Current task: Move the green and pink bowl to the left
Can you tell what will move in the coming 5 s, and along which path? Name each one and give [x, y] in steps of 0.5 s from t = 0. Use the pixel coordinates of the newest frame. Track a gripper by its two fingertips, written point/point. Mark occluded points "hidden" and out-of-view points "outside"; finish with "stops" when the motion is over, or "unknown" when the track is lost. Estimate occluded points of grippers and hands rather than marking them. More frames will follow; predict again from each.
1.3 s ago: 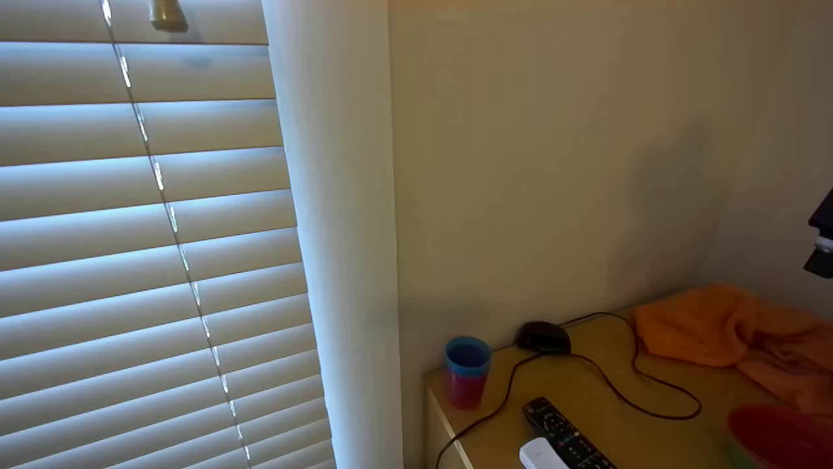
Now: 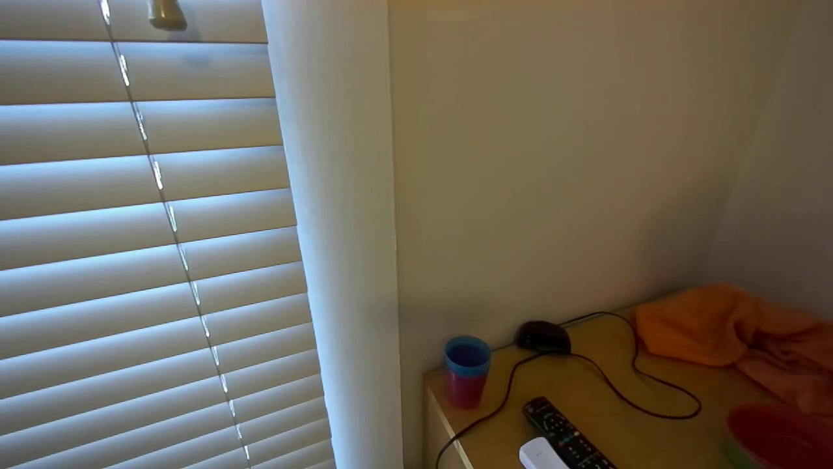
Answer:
green and pink bowl: [785, 446] [785, 446] [785, 446] [785, 446] [795, 446] [804, 442] [820, 460] [816, 465] [810, 466] hidden hidden
gripper: outside outside outside/[819, 421] outside/[815, 454] [823, 446]/[821, 447] [832, 439]/[831, 441] outside outside outside outside outside

